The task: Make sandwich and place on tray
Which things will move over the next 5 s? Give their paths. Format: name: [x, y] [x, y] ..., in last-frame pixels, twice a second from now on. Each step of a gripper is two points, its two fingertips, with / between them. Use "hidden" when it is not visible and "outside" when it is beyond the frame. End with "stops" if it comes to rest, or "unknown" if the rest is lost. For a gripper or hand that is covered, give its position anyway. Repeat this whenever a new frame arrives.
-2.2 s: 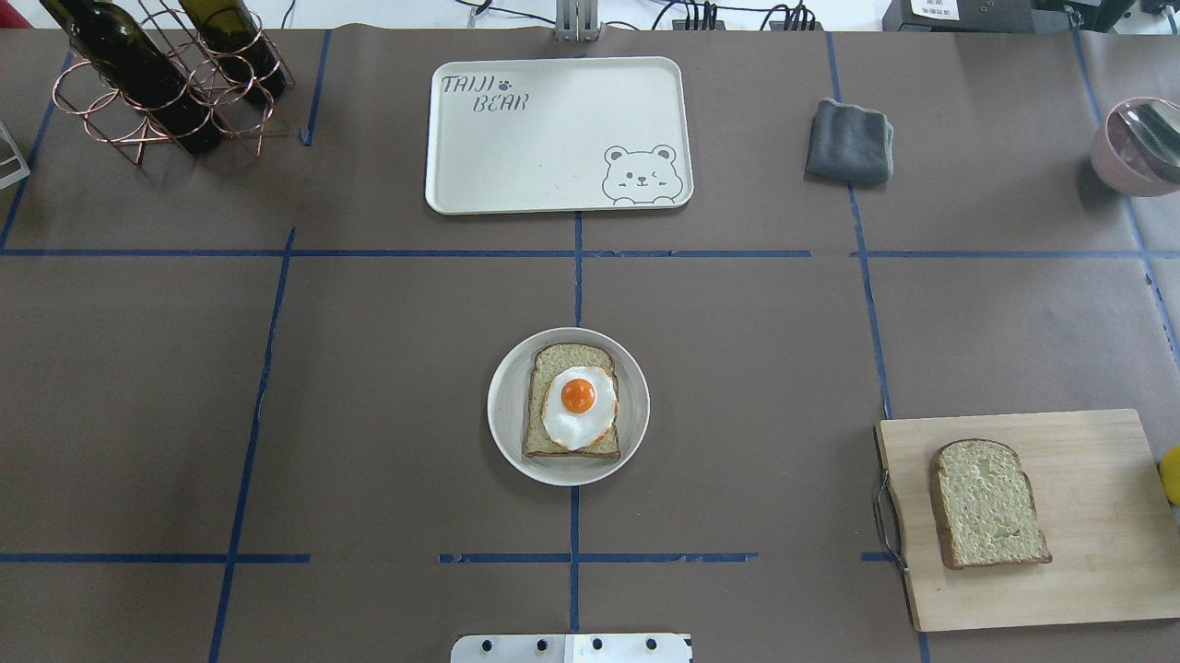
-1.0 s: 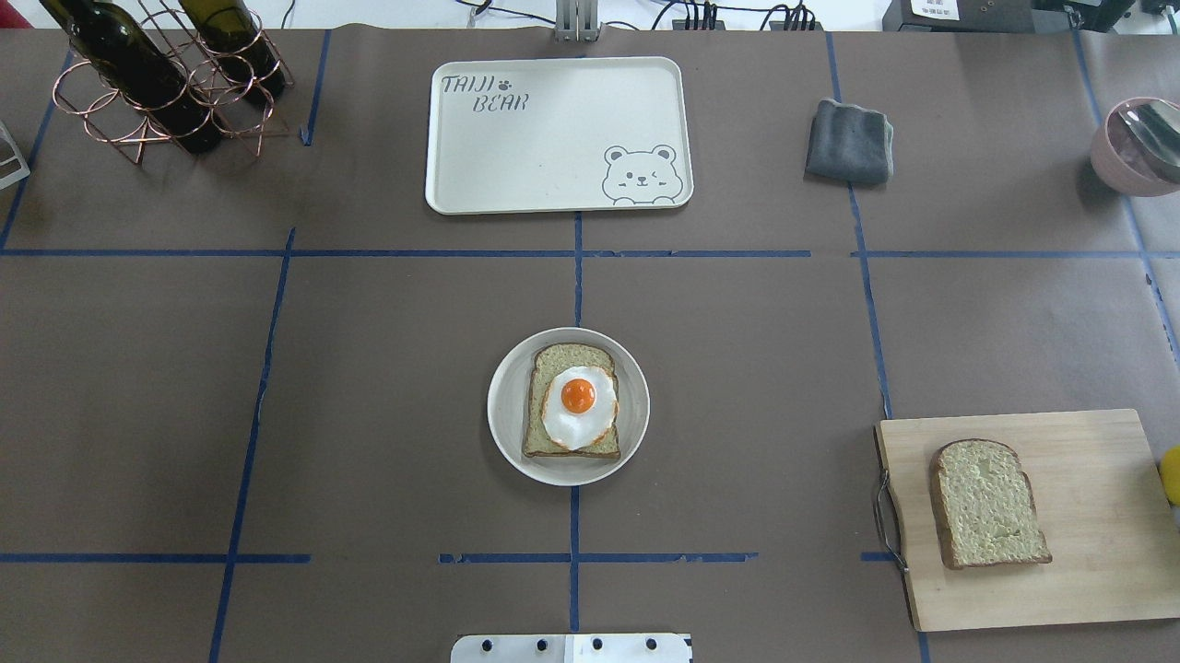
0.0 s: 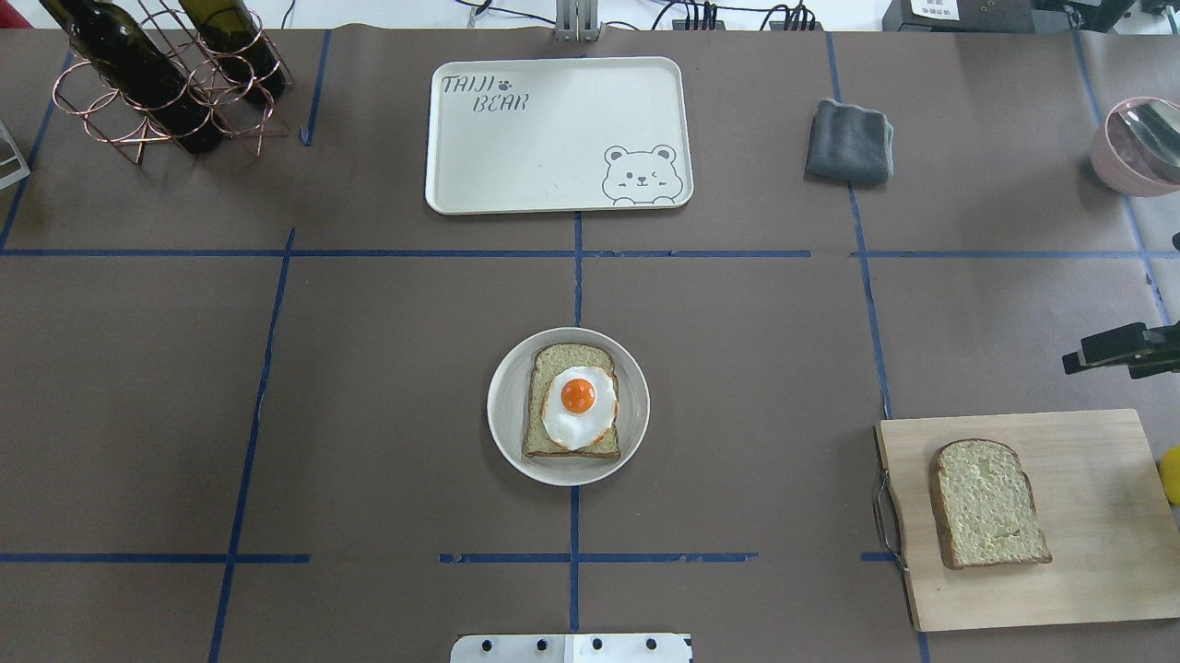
plain bread slice: [988, 503] [988, 503] [988, 503] [988, 503] [988, 503] [987, 503] [971, 500] [872, 451] [676, 369] [580, 380] [567, 388]
robot's right gripper: [1069, 365]/[1131, 369] [1021, 421]/[1081, 429] [994, 468]/[1052, 473] [996, 492]/[1038, 494] [1013, 499]/[1031, 500] [1024, 500]/[1027, 500] [1012, 493]/[1015, 493] [915, 445]/[918, 445] [710, 361]/[712, 362] [616, 374]/[619, 374] [606, 387]/[608, 387]

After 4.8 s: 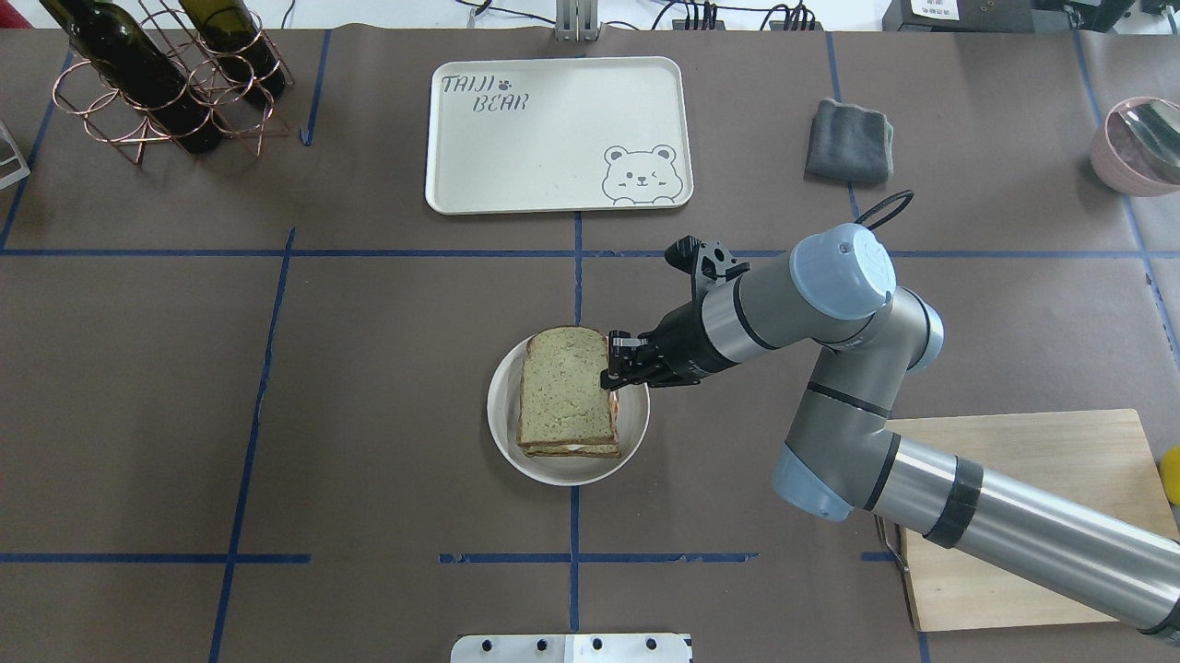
robot's left gripper: outside outside outside outside/[11, 238] [200, 301]/[263, 289] [363, 354]/[426, 345] [436, 389]/[488, 383] [460, 405]/[504, 402] [477, 402]/[513, 400] [491, 403]/[502, 402] [498, 400]/[501, 400]
robot's right gripper: [606, 381]/[608, 382] [609, 389]/[612, 389] [597, 381]/[631, 393] [675, 356]/[729, 380] [888, 308]/[939, 342] [1021, 323]/[1077, 343] [1085, 326]/[1146, 338] [1102, 323]/[1162, 335] stops

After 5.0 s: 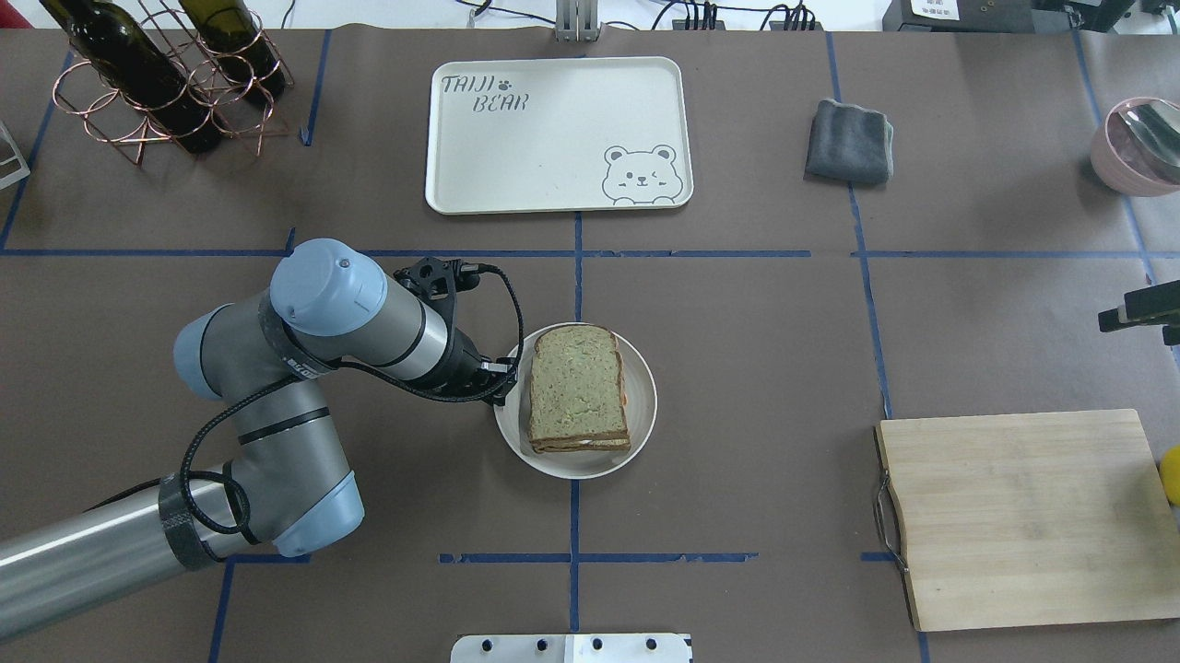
plain bread slice: [577, 385] [584, 319] [585, 225] [588, 164] [580, 147] [573, 131] stops
round white plate: [575, 400] [587, 337] [593, 243] [593, 181] [583, 161] [573, 144] stops
bread slice with egg topping: [579, 396] [591, 333] [596, 239] [595, 175] [585, 157] [577, 140] stops
fried egg: [588, 398] [600, 333] [603, 239] [605, 180] hidden hidden hidden hidden hidden hidden hidden
robot's left gripper: [499, 399]/[502, 399] [511, 356]/[513, 355] [522, 263]/[524, 261] [530, 213]/[531, 212] [527, 192]/[529, 190] [525, 187]/[526, 186] [516, 190]/[531, 175] [464, 194]/[503, 164] [330, 223]/[391, 207] [82, 223]/[145, 235] outside
robot's right gripper: [1103, 324]/[1163, 336] [1105, 322]/[1164, 335] [1105, 322]/[1164, 334] [1104, 321]/[1163, 334] [1104, 320]/[1163, 333] [1108, 318]/[1167, 331] [1114, 314]/[1173, 328] [1116, 313]/[1176, 327] [1138, 325]/outside outside outside

